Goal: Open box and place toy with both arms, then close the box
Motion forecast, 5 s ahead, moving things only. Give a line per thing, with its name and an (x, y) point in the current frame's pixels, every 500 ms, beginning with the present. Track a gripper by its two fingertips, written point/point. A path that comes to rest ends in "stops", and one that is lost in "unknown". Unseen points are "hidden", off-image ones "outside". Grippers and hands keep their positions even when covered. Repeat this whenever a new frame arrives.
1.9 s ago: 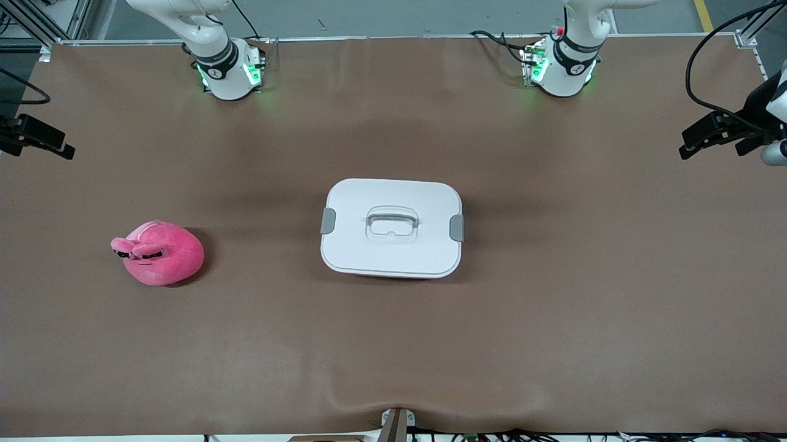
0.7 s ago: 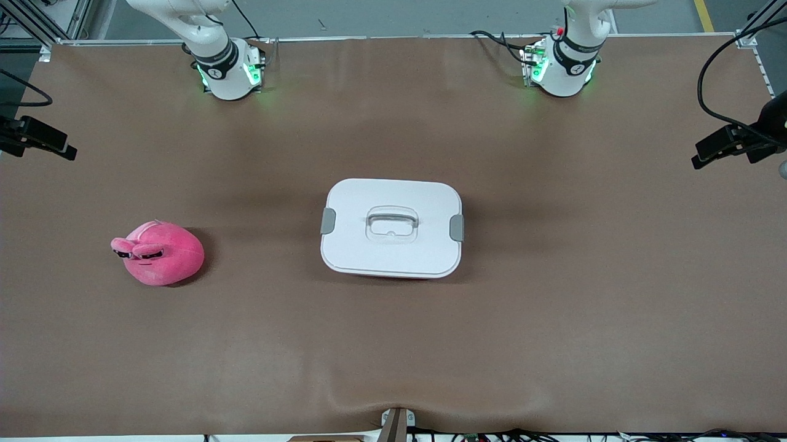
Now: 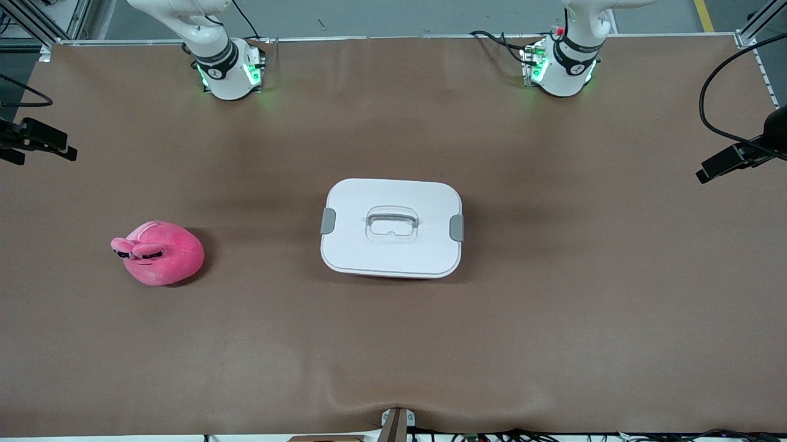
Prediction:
pink plush toy: (160, 253) (160, 253) (160, 253) (160, 253) (160, 253) (160, 253) (160, 253) (162, 255) (159, 260) (142, 264) (132, 264)
robot's left gripper: (702, 179)/(748, 164) (652, 195)/(690, 171) (605, 209)/(636, 178) (558, 215)/(578, 177) (527, 223)/(541, 183) (497, 238)/(507, 198) (457, 240)/(464, 201) (430, 240)/(432, 202) (403, 240)/(402, 204) (392, 235)/(390, 201) (392, 230)/(392, 196)
robot's right gripper: (25, 160)/(74, 156) (33, 176)/(80, 159) (46, 200)/(87, 172) (63, 223)/(97, 188) (98, 244)/(120, 208) (128, 260)/(143, 225) (138, 269)/(151, 235) (143, 271)/(152, 247) (148, 263)/(149, 258) (128, 263)/(130, 258) (97, 261)/(100, 256)

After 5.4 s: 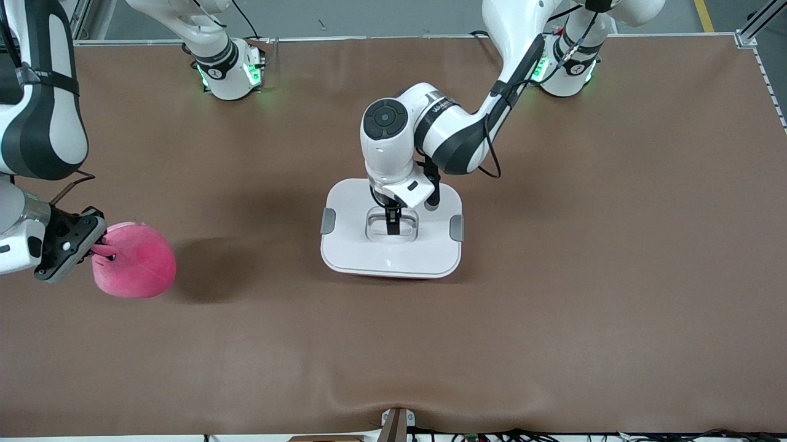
pink plush toy: (133, 259) (137, 245) (157, 234) (179, 224) (200, 215) (196, 218) (180, 218) (180, 215) (225, 214) (295, 208) (351, 213)
white box lid with grey handle: (392, 227) (392, 227) (392, 226) (392, 226) (392, 225) (392, 225) (391, 223) (398, 227) (439, 245) (496, 268) (534, 276)
robot's left gripper: (394, 230)/(393, 197) (396, 227)/(395, 207) (396, 225)/(396, 210) (395, 222)/(395, 215) (395, 220)/(395, 217) (395, 220)/(395, 218) (394, 221)/(394, 218) (394, 219)/(394, 216) (441, 242)/(441, 239) (505, 268)/(504, 265) (538, 273)/(537, 270)
robot's right gripper: (103, 252)/(106, 247) (108, 235)/(112, 231) (114, 219)/(118, 216) (126, 212)/(131, 210) (175, 205)/(179, 204) (185, 206)/(189, 206) (145, 207)/(149, 207) (149, 206)/(153, 206) (205, 205)/(209, 204) (278, 195)/(283, 194) (342, 200)/(347, 199)

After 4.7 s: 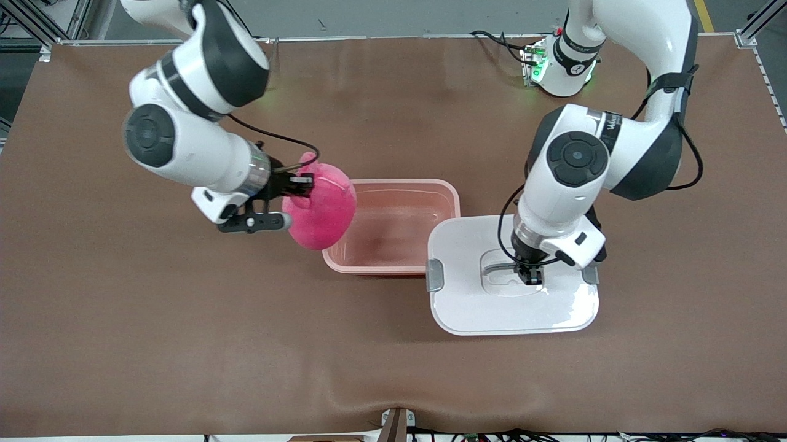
pink plush toy: (320, 205) (365, 216) (366, 220) (366, 225) (369, 229) (386, 230) (401, 233) (401, 234) (394, 234) (381, 231) (380, 230)
white box lid with grey handle: (513, 275) (544, 276) (550, 275) (556, 274) stops
robot's left gripper: (517, 271)/(516, 268) (551, 274)/(551, 271) (570, 270)/(570, 267) stops
robot's right gripper: (300, 193)/(305, 192) (349, 204)/(354, 204) (354, 211)/(359, 211) (358, 216)/(363, 216) (364, 217)/(369, 217) (390, 225)/(395, 226) (422, 227)/(426, 227) (426, 234)/(430, 235) (414, 236)/(436, 241) (401, 234)/(433, 242) (384, 227)/(419, 237)

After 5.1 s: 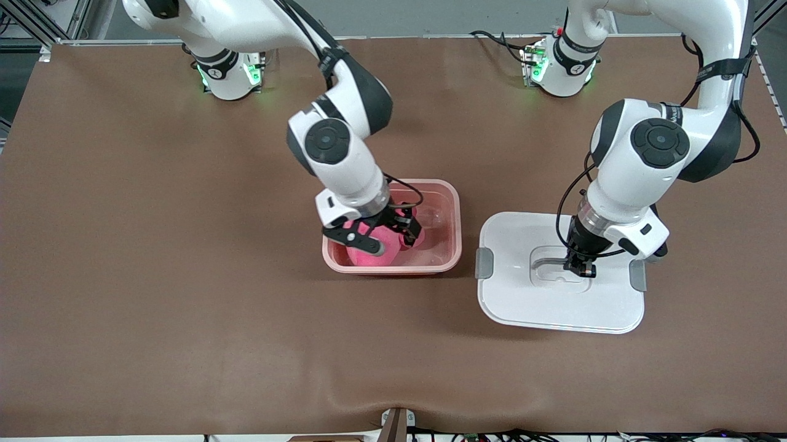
white box lid with grey handle: (561, 273) (544, 270) (507, 260) (464, 251) (433, 245) (412, 240) (403, 234) (395, 229) stops
robot's left gripper: (568, 269)/(568, 266) (552, 266)/(552, 263) (515, 256)/(515, 253) (472, 249)/(472, 246) (439, 243)/(438, 240) (416, 235)/(416, 233) (407, 228)/(407, 226) (399, 223)/(399, 221) stops
robot's right gripper: (377, 226)/(411, 237) (301, 227)/(337, 234) (207, 209)/(243, 212) (135, 186)/(169, 189) (87, 165)/(126, 166) (53, 149)/(99, 149) (51, 150)/(100, 148) (52, 140)/(100, 138) stops

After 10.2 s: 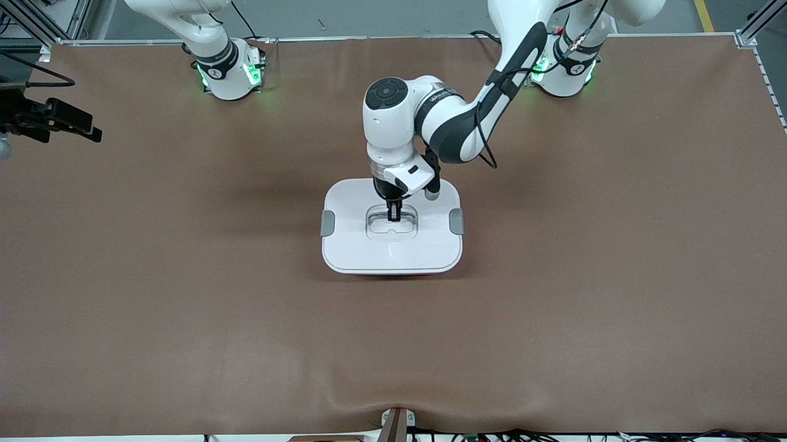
robot's left gripper: (395, 220)/(395, 218) (394, 224)/(394, 216) (394, 230)/(395, 201) (432, 237)/(438, 202) (482, 255)/(492, 218) (515, 269)/(530, 232) (568, 276)/(589, 244) (601, 254)/(635, 229) (654, 173)/(699, 153) (706, 133)/(762, 122) (690, 137)/(746, 130)

